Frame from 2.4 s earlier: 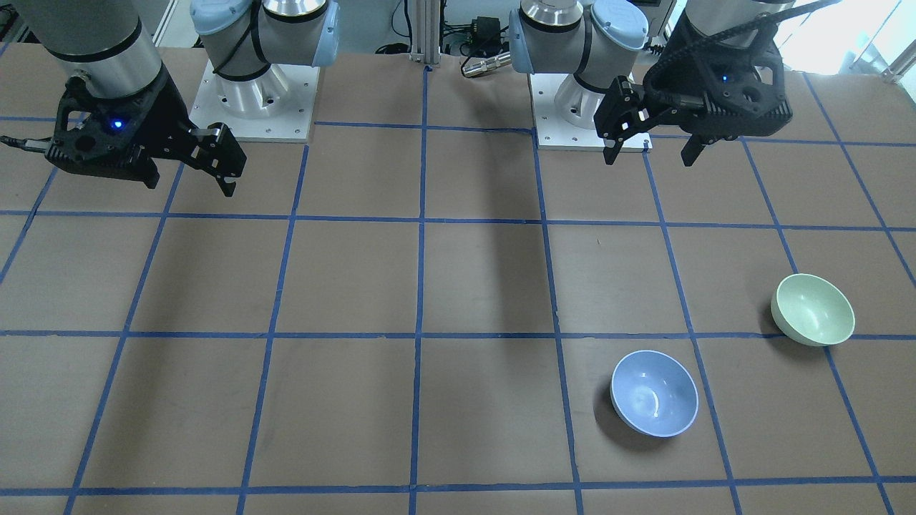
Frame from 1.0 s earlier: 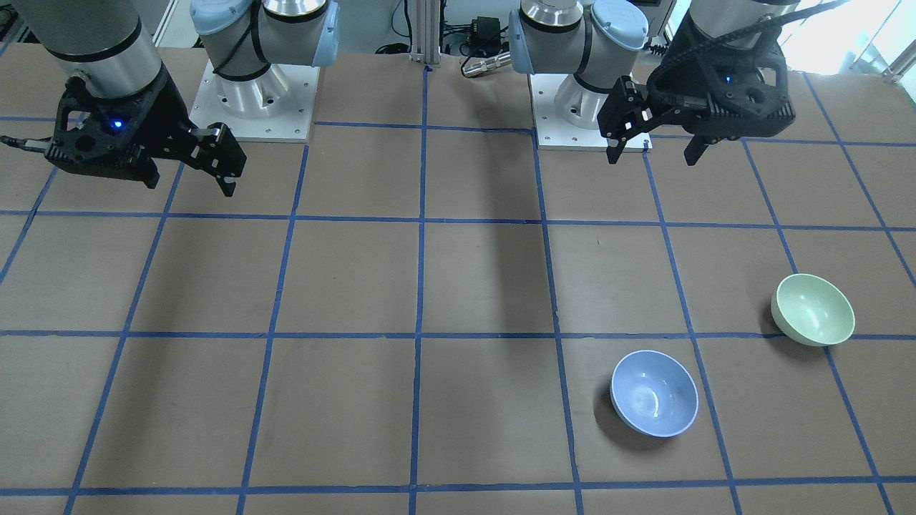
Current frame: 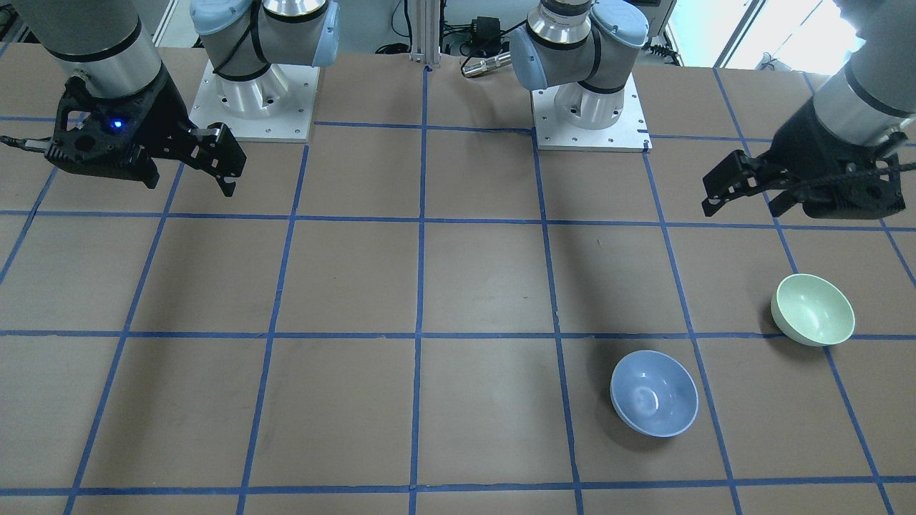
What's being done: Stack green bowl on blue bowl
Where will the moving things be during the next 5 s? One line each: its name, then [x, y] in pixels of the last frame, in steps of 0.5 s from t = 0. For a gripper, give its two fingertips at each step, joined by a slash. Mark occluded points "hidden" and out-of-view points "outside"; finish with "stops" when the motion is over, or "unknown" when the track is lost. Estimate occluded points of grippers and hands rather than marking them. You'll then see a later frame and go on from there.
robot's left gripper: [767, 211]/[706, 211] [829, 244]/[776, 244] [873, 270]/[823, 268] [880, 290]/[834, 286] [866, 310]/[822, 304] [854, 319]/[811, 311] [847, 321]/[806, 313] [836, 321]/[806, 315] [821, 318]/[813, 316] [828, 315]/[821, 313] [832, 306]/[828, 305]

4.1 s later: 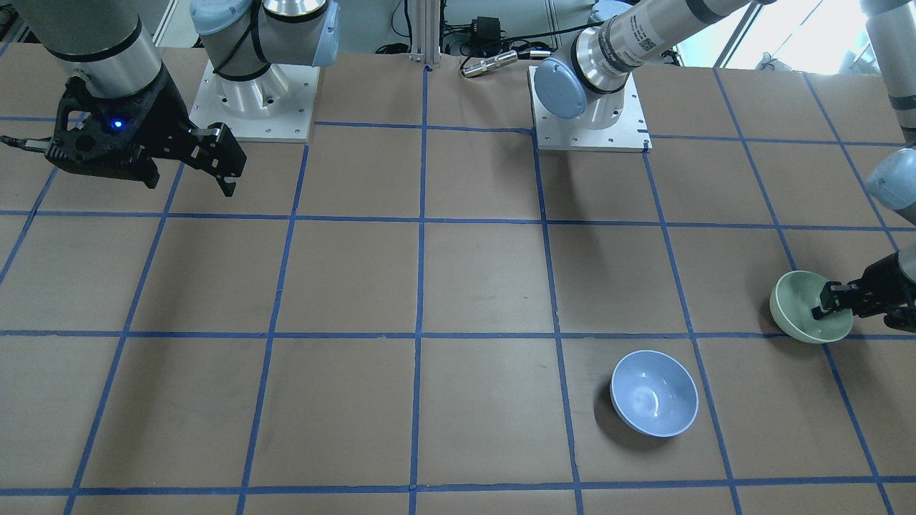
green bowl: [811, 306] [813, 299] [815, 292] [794, 307] [756, 332] [713, 360] [696, 379] [680, 387] [666, 389] stops
robot's left gripper: [822, 317]/[814, 316] [830, 312]/[825, 311] [832, 303]/[828, 302] [820, 313]/[817, 312] [769, 340]/[766, 340] [722, 365]/[718, 365] [708, 383]/[704, 384] [700, 385]/[696, 385] [698, 382]/[690, 383] [720, 375]/[682, 378] [731, 354]/[684, 354]

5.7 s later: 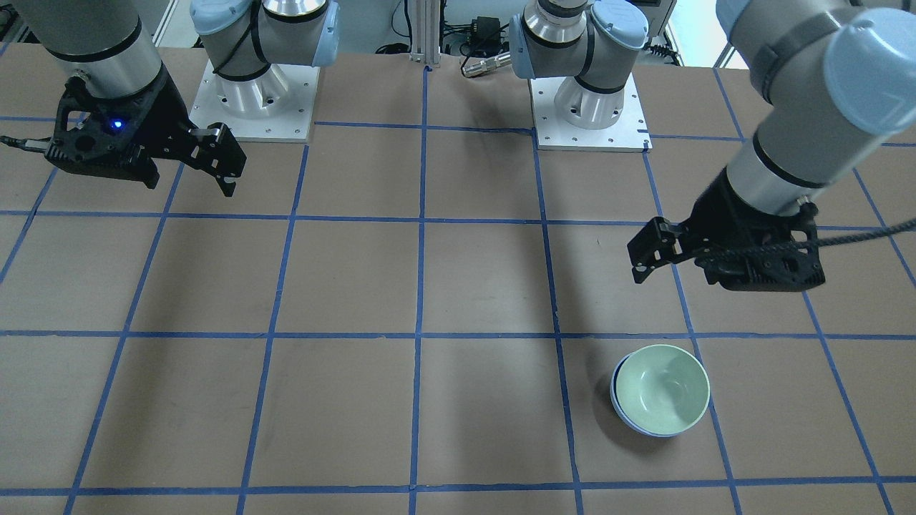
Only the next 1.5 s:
robot's left gripper: [704, 278]/[638, 277] [680, 210]/[611, 211] [663, 179]/[593, 177] [666, 170]/[595, 166]

